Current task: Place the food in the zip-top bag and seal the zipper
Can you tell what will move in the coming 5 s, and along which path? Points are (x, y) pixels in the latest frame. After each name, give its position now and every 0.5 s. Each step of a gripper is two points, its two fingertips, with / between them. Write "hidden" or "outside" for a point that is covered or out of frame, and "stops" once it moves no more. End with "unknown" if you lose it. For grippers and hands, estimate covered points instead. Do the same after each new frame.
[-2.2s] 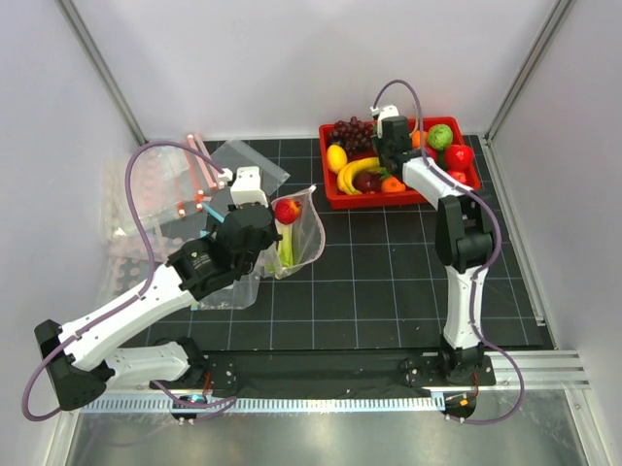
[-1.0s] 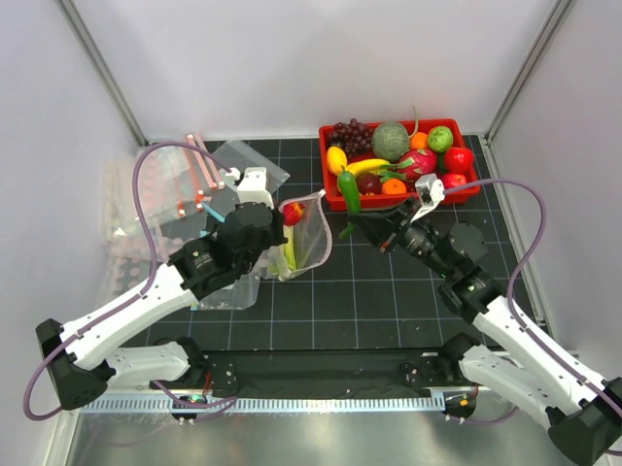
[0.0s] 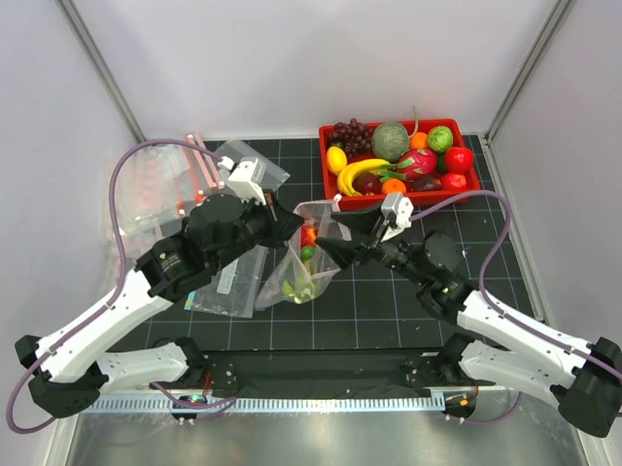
clear dotted zip-top bag with pink zipper: (302, 255) (305, 250) (312, 245) (320, 237) (297, 242) (283, 242) (280, 240) (278, 240) (278, 240) (278, 240) (282, 243)
dark red apple: (366, 183) (366, 183) (366, 183) hidden (366, 183) hidden (366, 183) hidden hidden (366, 183) (347, 193)
red-yellow apple: (306, 237) (308, 236) (306, 225) hidden (282, 238) (277, 235) stops
pale green celery stalk: (303, 274) (306, 270) (310, 261) (332, 257) (299, 263) (278, 262) stops
robot's left gripper: (302, 218)/(302, 218) (293, 212)/(293, 212) (297, 209)/(297, 209) (262, 202)/(262, 202) (283, 215)/(283, 215) (267, 208)/(267, 208) (266, 209)/(266, 209) (268, 211)/(268, 211) (269, 211)/(269, 211) (269, 212)/(269, 212) (277, 214)/(277, 214)
robot's right gripper: (317, 239)/(331, 215) (321, 214)/(335, 205) (346, 214)/(346, 214) (315, 208)/(315, 208) (309, 220)/(312, 219) (326, 214)/(348, 209) (364, 192)/(396, 195) (349, 171)/(380, 176) (361, 177)/(383, 180) (367, 172)/(389, 176) (343, 190)/(366, 189)

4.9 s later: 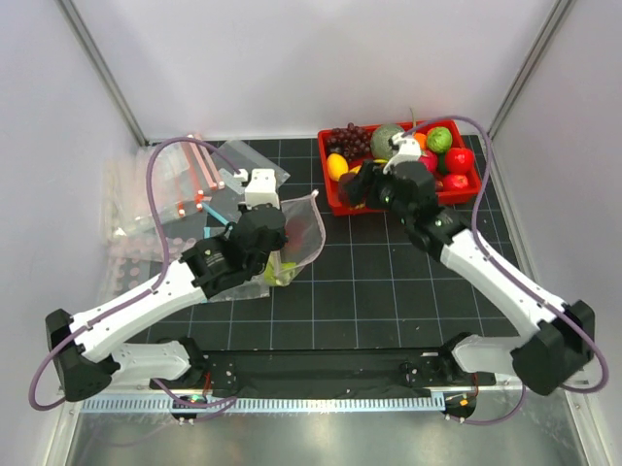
clear dotted zip-top bag with pink zipper: (282, 243) (284, 244) (286, 249) (287, 254) (287, 251) (286, 249) stops
dark red apple: (351, 188) (318, 225) (308, 229) (303, 244) (299, 242) (297, 239) stops
yellow lemon: (337, 167) (337, 167) (337, 167) (337, 167) (337, 167) (337, 167) (337, 167) (337, 167) (338, 166) (338, 167) (333, 138)
pale green celery stalk: (276, 265) (277, 266) (278, 271) (286, 276) (286, 275) (285, 274) stops
robot's left gripper: (276, 214)/(276, 214) (282, 217)/(282, 217) (286, 223)/(286, 223) (291, 224)/(291, 224) (282, 219)/(282, 219) (280, 219)/(280, 219) (277, 217)/(277, 217) stops
robot's right gripper: (347, 184)/(369, 185) (318, 228)/(335, 216) (304, 235)/(321, 220) (291, 240)/(316, 225) (332, 203)/(363, 195) (366, 176)/(397, 182) (344, 167)/(372, 175) (338, 155)/(357, 155) (329, 164)/(351, 160) (329, 164)/(345, 161) (329, 130)/(347, 130)

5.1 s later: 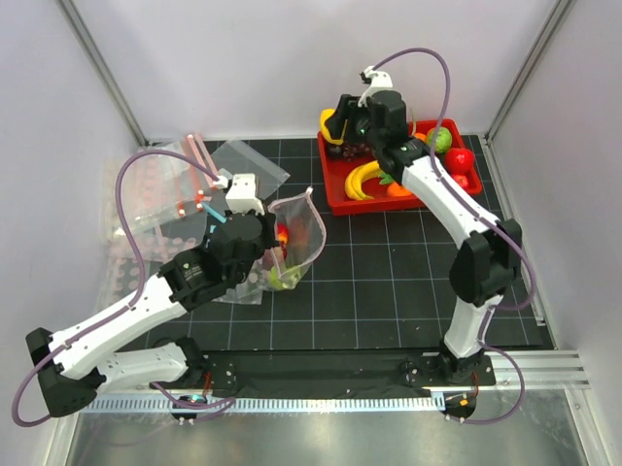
clear dotted zip-top bag with pink zipper: (283, 245) (281, 244) (285, 248) (287, 249) (288, 250) (289, 251) (289, 255) (289, 260) (293, 267) (291, 274) (296, 276)
dark red apple: (294, 236) (292, 235) (276, 260) (277, 262) (275, 261) (272, 260) (273, 261) (275, 263) (284, 268) (288, 275) (295, 276)
yellow lemon: (331, 126) (328, 196) (321, 232) (313, 236) (301, 246) (289, 255) (289, 259) (290, 263) (300, 273) (302, 281) (311, 287)
red-yellow apple: (278, 235) (276, 233) (278, 235) hidden hidden (278, 231) (281, 234) (285, 238) (293, 247) (302, 253) (325, 263)
pale green celery stalk: (282, 271) (279, 269) (281, 272) (284, 274) (288, 272) (293, 271) (293, 275) (292, 279) (299, 290) (297, 299) (303, 301)
robot's left gripper: (273, 215)/(273, 215) (273, 215)/(273, 215) (284, 220)/(284, 220) (292, 224)/(292, 224) (298, 226)/(298, 226) (276, 218)/(276, 218) (269, 217)/(269, 217) (290, 227)/(290, 227) (287, 237)/(287, 237) (289, 244)/(289, 244) (273, 226)/(301, 244)
robot's right gripper: (327, 123)/(345, 122) (325, 200)/(344, 190) (317, 237)/(333, 224) (310, 242)/(325, 227) (302, 248)/(323, 228) (325, 235)/(350, 217) (326, 228)/(350, 214) (309, 243)/(327, 220) (314, 241)/(326, 216) (319, 240)/(319, 240) (333, 231)/(333, 231)

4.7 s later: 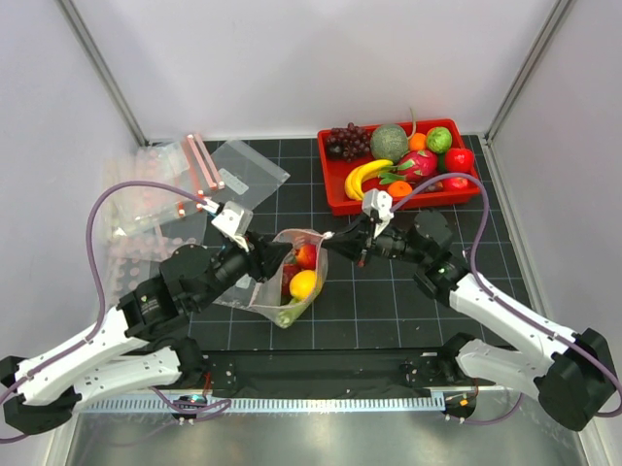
clear dotted zip-top bag with pink zipper: (291, 278) (309, 280) (315, 290) (314, 292) (314, 295) (313, 298) (312, 305) (317, 336) (331, 385) (334, 392) (334, 392)
dark red apple: (291, 278) (309, 279) (320, 287) (323, 286) hidden hidden hidden hidden (335, 344) (338, 355) (338, 355)
yellow lemon: (303, 284) (326, 289) (333, 296) (332, 299) (328, 303) (324, 308) (323, 314) (322, 337) (324, 385) (323, 407) (324, 409)
red-yellow apple: (307, 256) (341, 263) (342, 269) (345, 272) (346, 277) (345, 285) (347, 292) (352, 317) (365, 357) (369, 369) (369, 369)
pale green celery stalk: (295, 303) (318, 303) (324, 312) (323, 313) (321, 315) (318, 319) (317, 324) (315, 340) (318, 366) (321, 374) (321, 374)
robot's left gripper: (280, 237)/(291, 244) (290, 213)/(320, 235) (325, 220)/(350, 253) (340, 246)/(343, 250) (331, 253)/(331, 253) (334, 264)/(334, 264) (332, 269)/(332, 269) (331, 266)/(332, 268) (325, 256)/(341, 289) (300, 321)/(323, 349) (289, 349)/(317, 372)
robot's right gripper: (321, 243)/(321, 243) (338, 237)/(338, 237) (343, 249)/(343, 249) (344, 250)/(344, 250) (347, 266)/(351, 247) (342, 271)/(347, 246) (343, 263)/(344, 262) (341, 266)/(341, 266) (337, 277)/(342, 248) (338, 239)/(362, 225) (341, 235)/(368, 223)

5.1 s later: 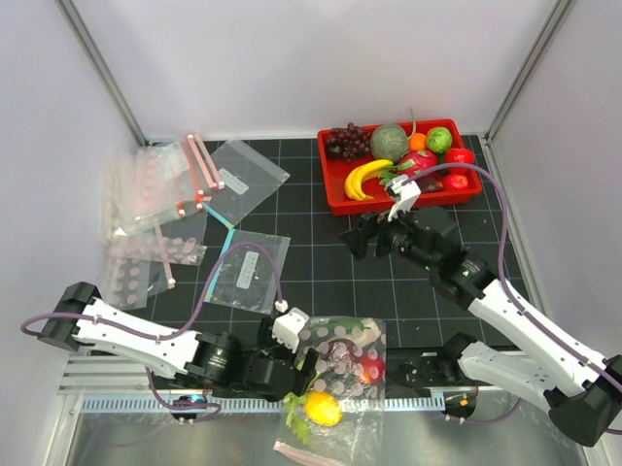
clear dotted zip-top bag with pink zipper: (334, 392) (334, 392) (328, 359) (318, 308) (309, 265) (307, 264) (305, 263) (304, 263) (305, 262) (309, 258) (309, 269)
green chili pepper: (340, 327) (340, 327) (324, 302) (300, 265) (280, 233) hidden (276, 233) (276, 233) (276, 233) (276, 233) hidden
dark red apple: (338, 355) (338, 355) (328, 327) (313, 283) (300, 247) hidden (305, 249) (305, 249) (306, 249) (307, 249) (295, 280)
yellow lemon: (324, 409) (324, 409) (325, 374) (326, 321) (330, 276) (335, 276) (332, 273) (332, 272) (332, 271) (332, 270) (314, 296)
red-yellow apple: (369, 369) (370, 369) (359, 338) (341, 290) (327, 249) (328, 249) (327, 249) (327, 249) (328, 249) (329, 248) (338, 287)
pale green celery stalk: (321, 374) (321, 374) (312, 343) (298, 295) (287, 255) (287, 255) (287, 253) (287, 252) (288, 252) (289, 250) (296, 308)
robot's left gripper: (286, 350)/(315, 372) (287, 342)/(313, 356) (307, 322)/(307, 322) (286, 263)/(286, 263) (254, 247)/(270, 241) (276, 252)/(307, 252) (296, 283)/(323, 303) (303, 289)/(328, 313) (319, 299)/(327, 309) (330, 278)/(330, 278) (295, 240)/(295, 240)
robot's right gripper: (341, 235)/(368, 223) (341, 235)/(367, 223) (341, 236)/(367, 224) (340, 237)/(366, 225) (338, 239)/(363, 227) (339, 238)/(365, 226) (379, 222)/(410, 218) (384, 219)/(415, 217) (384, 219)/(415, 217) (382, 221)/(412, 216) (375, 231)/(401, 221)

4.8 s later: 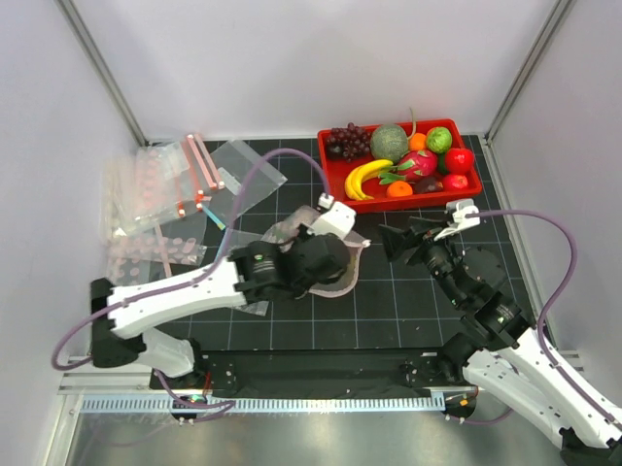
clear dotted zip-top bag with pink zipper: (315, 251) (301, 281) (284, 285) (290, 288) (293, 290) (292, 288) (299, 293) stops
dark red apple: hidden (293, 275) (285, 261) (293, 276) (298, 274) (297, 272) (306, 285) (308, 289) hidden hidden hidden
yellow lemon: hidden (308, 294) (288, 286) (300, 306) (310, 306) (314, 303) (318, 307) stops
red-yellow apple: hidden (333, 287) (315, 287) (324, 294) (331, 293) (330, 284) (338, 299) (340, 295) (341, 296) (339, 293) (340, 290)
pale green celery stalk: hidden (292, 304) (275, 290) (283, 302) (293, 301) (291, 300) (298, 311) stops
robot's left gripper: (313, 249)/(313, 249) (286, 243)/(286, 243) (287, 251)/(287, 251) (291, 252)/(291, 252) (291, 252)/(291, 252) (293, 253)/(293, 253) (269, 236)/(295, 249) (302, 245)/(325, 273) (326, 266)/(342, 298) (324, 280)/(325, 281) (325, 289)/(325, 290)
robot's right gripper: (379, 225)/(407, 218) (365, 246)/(382, 230) (342, 291)/(344, 264) (328, 304)/(329, 277) (318, 316)/(319, 282) (316, 293)/(316, 291) (331, 274)/(331, 274) (327, 273)/(327, 273) (325, 277)/(325, 277) (325, 280)/(325, 279) (326, 305)/(330, 279)

